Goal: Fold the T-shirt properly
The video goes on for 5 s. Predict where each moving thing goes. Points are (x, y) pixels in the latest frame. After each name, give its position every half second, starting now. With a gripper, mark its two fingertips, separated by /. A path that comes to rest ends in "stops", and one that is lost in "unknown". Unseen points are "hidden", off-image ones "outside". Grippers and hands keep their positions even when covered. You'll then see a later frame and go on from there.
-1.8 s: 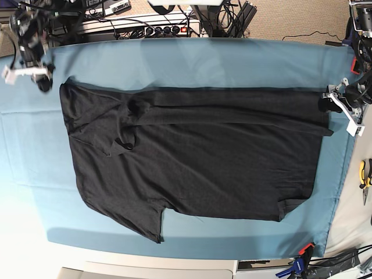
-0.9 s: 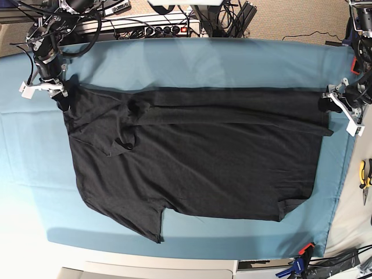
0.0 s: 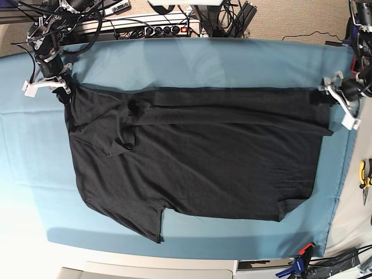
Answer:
black T-shirt: (191, 153) (191, 153) (191, 153) (189, 150) (187, 137) (185, 126) (183, 123) stops
robot's left gripper: (324, 102)/(313, 102) (319, 100)/(315, 100) (317, 99)/(316, 99) (316, 98)/(315, 97) (315, 87)/(314, 87) (328, 73)/(327, 73) (323, 65)/(322, 65) (323, 64)/(322, 64) (323, 64)/(322, 64) (325, 65)/(320, 64) (352, 72)/(346, 72)
robot's right gripper: (74, 99)/(74, 99) (76, 100)/(75, 99) (77, 99)/(76, 98) (67, 87)/(66, 86) (55, 82)/(54, 81) (55, 67)/(54, 67) (50, 64)/(49, 63) (48, 65)/(47, 64) (48, 65)/(45, 64) (45, 65)/(40, 63) (42, 71)/(37, 68)

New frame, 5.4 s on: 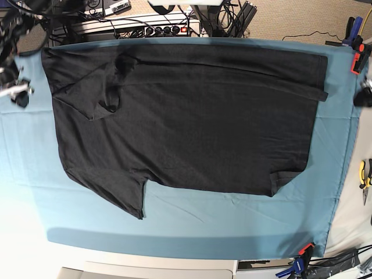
robot's left gripper: (364, 106)/(358, 105) (369, 122)/(362, 121) (370, 121)/(363, 120) (370, 121)/(363, 120) (370, 121)/(363, 120) (370, 122)/(363, 121) (370, 122)/(363, 121) (364, 126)/(357, 124) (323, 146)/(317, 138) (300, 174)/(297, 164) (281, 176)/(278, 166)
robot's right gripper: (31, 102)/(26, 99) (37, 173)/(30, 171) (65, 203)/(61, 199) (73, 177)/(68, 173) (76, 177)/(67, 169) (81, 178)/(72, 170) (84, 179)/(75, 172) (80, 174)/(80, 174) (81, 171)/(80, 170) (80, 167)/(79, 167) (80, 167)/(79, 167)

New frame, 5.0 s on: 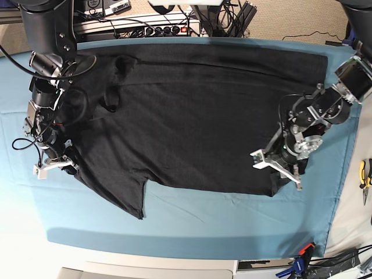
robot's left gripper: (281, 176)/(278, 166) (285, 174)/(283, 164) (280, 180)/(280, 171) (281, 175)/(281, 166) (284, 178)/(284, 168) (272, 180)/(272, 171) (286, 185)/(285, 176) (286, 186)/(286, 185) (293, 197)/(293, 196) (293, 191)/(293, 191) (307, 181)/(307, 181)
robot's right gripper: (80, 167)/(79, 167) (80, 167)/(79, 167) (80, 168)/(79, 167) (80, 168)/(79, 167) (80, 168)/(79, 167) (80, 168)/(79, 167) (80, 168)/(79, 167) (80, 168)/(79, 167) (80, 168)/(79, 167) (82, 166)/(82, 166) (72, 160)/(72, 160)

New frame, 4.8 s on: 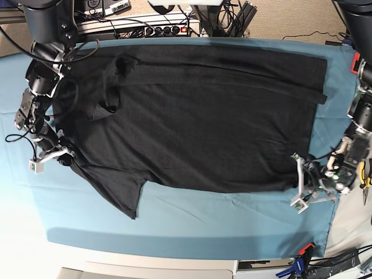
black T-shirt: (183, 121) (183, 120) (182, 112) (182, 105) (181, 98) (181, 95) stops
robot's left gripper: (300, 184)/(299, 184) (320, 193)/(319, 193) (326, 182)/(326, 181) (337, 169)/(336, 169) (334, 142)/(334, 142) (334, 134)/(333, 134) (332, 129)/(332, 129) (328, 137)/(328, 137) (321, 136)/(321, 136) (322, 133)/(322, 133) (329, 128)/(328, 128)
robot's right gripper: (74, 161)/(74, 160) (68, 165)/(68, 165) (62, 145)/(61, 145) (59, 129)/(58, 129) (52, 124)/(52, 124) (57, 107)/(56, 107) (57, 106)/(56, 106) (56, 106)/(56, 106) (56, 106)/(55, 106) (57, 105)/(56, 105) (50, 105)/(49, 104)

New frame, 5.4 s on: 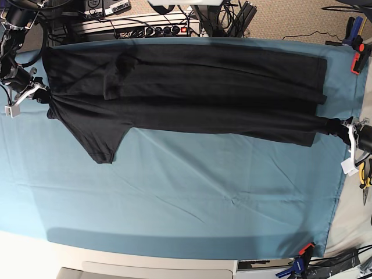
robot's left gripper: (329, 128)/(328, 128) (333, 128)/(333, 128) (334, 113)/(333, 113) (328, 104)/(328, 104) (311, 112)/(310, 112) (318, 123)/(317, 123) (320, 122)/(320, 122) (327, 124)/(319, 119) (335, 128)/(327, 123) (363, 156)/(354, 154) (365, 154)/(356, 152)
robot's right gripper: (52, 97)/(51, 97) (52, 94)/(52, 94) (52, 95)/(51, 95) (52, 95)/(51, 95) (52, 96)/(51, 95) (51, 95)/(51, 95) (51, 96)/(50, 96) (52, 101)/(45, 100) (39, 129)/(32, 128) (42, 142)/(35, 140) (67, 159)/(59, 154)

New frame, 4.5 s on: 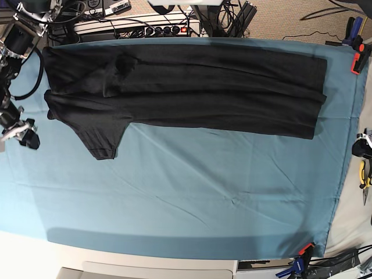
robot's left gripper: (363, 156)/(354, 154) (365, 154)/(356, 152) (365, 151)/(356, 149) (365, 151)/(356, 149) (365, 151)/(356, 149) (365, 151)/(357, 149) (366, 151)/(357, 149) (366, 151)/(357, 149) (366, 151)/(357, 149) (367, 149)/(358, 147) (367, 142)/(358, 141)
robot's right gripper: (42, 142)/(35, 140) (67, 159)/(59, 154) (90, 158)/(87, 152) (98, 152)/(93, 147) (96, 149)/(96, 149) (100, 156)/(99, 155) (97, 147)/(97, 147) (111, 105)/(111, 105) (108, 83)/(108, 84) (117, 74)/(108, 84) (131, 74)/(121, 88)

